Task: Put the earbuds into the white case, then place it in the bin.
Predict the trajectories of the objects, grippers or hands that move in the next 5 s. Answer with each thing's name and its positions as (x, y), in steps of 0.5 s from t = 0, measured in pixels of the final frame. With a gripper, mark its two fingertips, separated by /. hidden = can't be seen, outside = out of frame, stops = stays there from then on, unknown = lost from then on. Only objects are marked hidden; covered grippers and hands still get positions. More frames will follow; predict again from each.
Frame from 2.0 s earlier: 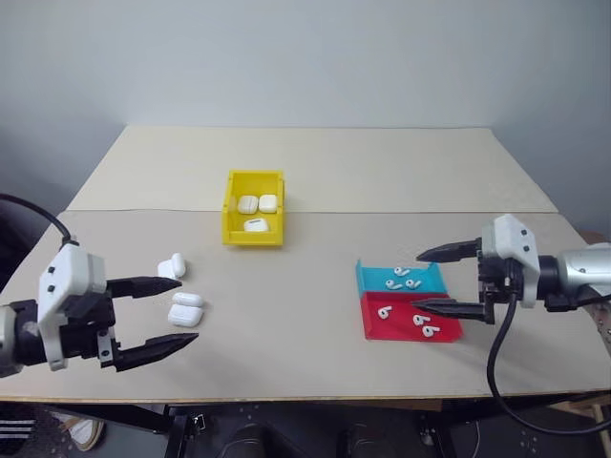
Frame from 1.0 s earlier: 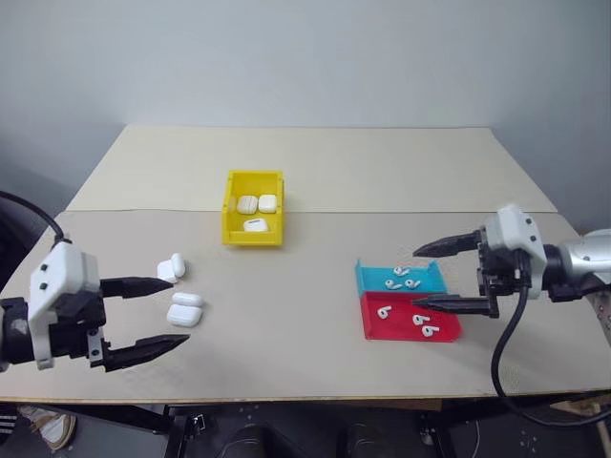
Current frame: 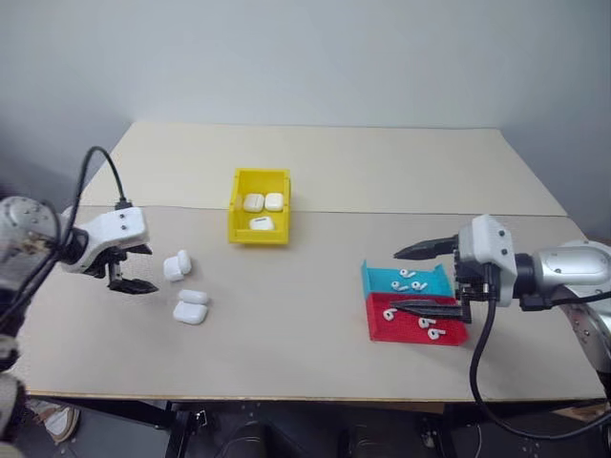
white earbud charging case: (172, 267) (172, 267) (172, 267) (163, 259) (140, 239) (226, 211) (289, 258) (295, 263) (300, 268) (297, 276) (296, 274)
white earbud: (385, 312) (385, 312) (385, 312) (385, 312) (385, 312) (385, 312) (385, 312) (385, 312) (385, 312) (385, 312) (381, 288)
left gripper: (153, 253)/(158, 289) (164, 253)/(169, 284) (171, 257)/(175, 288) (161, 247)/(166, 276) (139, 227)/(149, 254) (229, 205)/(242, 238) (289, 247)/(305, 290) (296, 252)/(311, 295) (303, 256)/(317, 300) (299, 265)/(314, 307) (298, 263)/(313, 306)
right gripper: (393, 256)/(390, 303) (392, 262)/(387, 312) (391, 265)/(386, 315) (392, 265)/(386, 315) (393, 265)/(387, 314) (392, 262)/(388, 311) (401, 272)/(398, 319) (394, 283)/(398, 320) (387, 293)/(397, 321) (383, 304)/(392, 321) (380, 285)/(382, 293)

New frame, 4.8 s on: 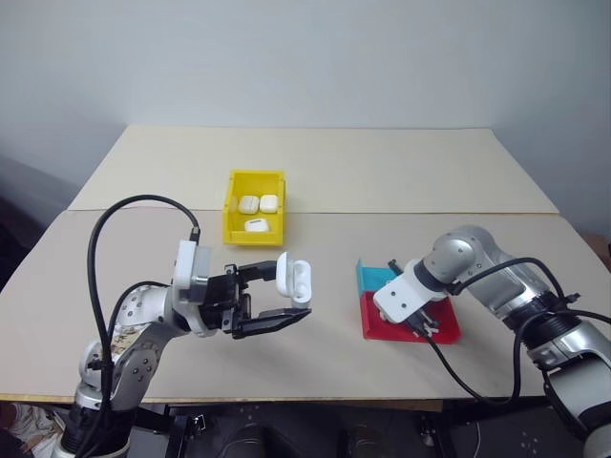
white earbud charging case: (294, 280) (298, 266) (311, 253) (317, 250) (314, 252) (313, 251) (312, 251) (310, 252) (309, 253) (309, 243) (314, 230)
white earbud: (385, 312) (377, 251) (344, 226) (324, 235) (322, 242) (320, 241) (317, 241) (315, 243) (314, 243) (314, 233) (321, 220)
white earbud: hidden (393, 285) hidden hidden hidden hidden (390, 283) (390, 283) (384, 283) (376, 233) (348, 203)
left gripper: (297, 268)/(311, 311) (300, 255)/(315, 297) (314, 244)/(327, 285) (319, 241)/(332, 281) (317, 243)/(329, 282) (315, 242)/(328, 281) (313, 242)/(328, 280) (311, 244)/(326, 282) (310, 244)/(325, 282) (310, 234)/(325, 272) (316, 223)/(330, 259)
right gripper: (383, 311)/(388, 318) (375, 247)/(374, 256) (341, 220)/(337, 231) (326, 223)/(318, 241) (337, 232)/(329, 264) (358, 248)/(358, 274) (378, 265)/(387, 285) (382, 270)/(393, 287) (379, 275)/(385, 286) (374, 229)/(373, 238) (346, 198)/(342, 208)

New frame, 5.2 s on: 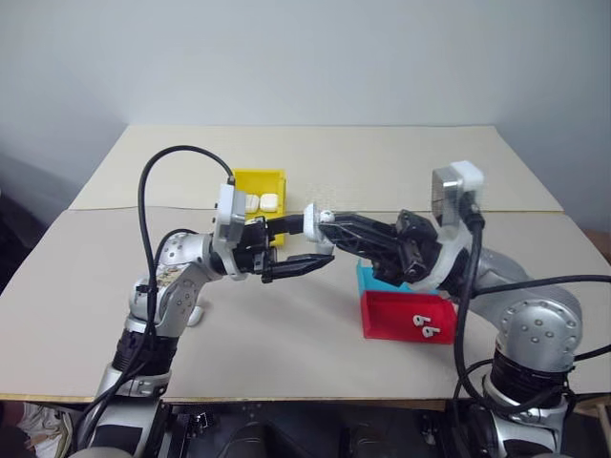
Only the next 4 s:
white earbud charging case: (319, 228) (318, 232) (317, 235) (316, 232) (338, 233) (338, 227) (292, 188) (261, 185) (258, 210)
white earbud: (327, 218) (326, 222) (324, 225) (323, 222) (342, 224) hidden hidden hidden hidden
white earbud: (324, 221) (324, 227) (324, 233) (324, 236) (345, 237) hidden hidden hidden hidden
left gripper: (322, 221)/(335, 257) (320, 225)/(333, 261) (319, 228)/(332, 263) (318, 224)/(331, 259) (339, 225)/(351, 259) (334, 215)/(350, 244) (282, 183)/(305, 202) (246, 178)/(270, 187) (214, 176)/(255, 180)
right gripper: (322, 217)/(318, 226) (323, 221)/(319, 232) (327, 227)/(317, 239) (329, 230)/(322, 267) (337, 191)/(334, 198) (320, 218)/(317, 225) (363, 185)/(361, 190) (365, 206)/(364, 210) (368, 217)/(367, 220)

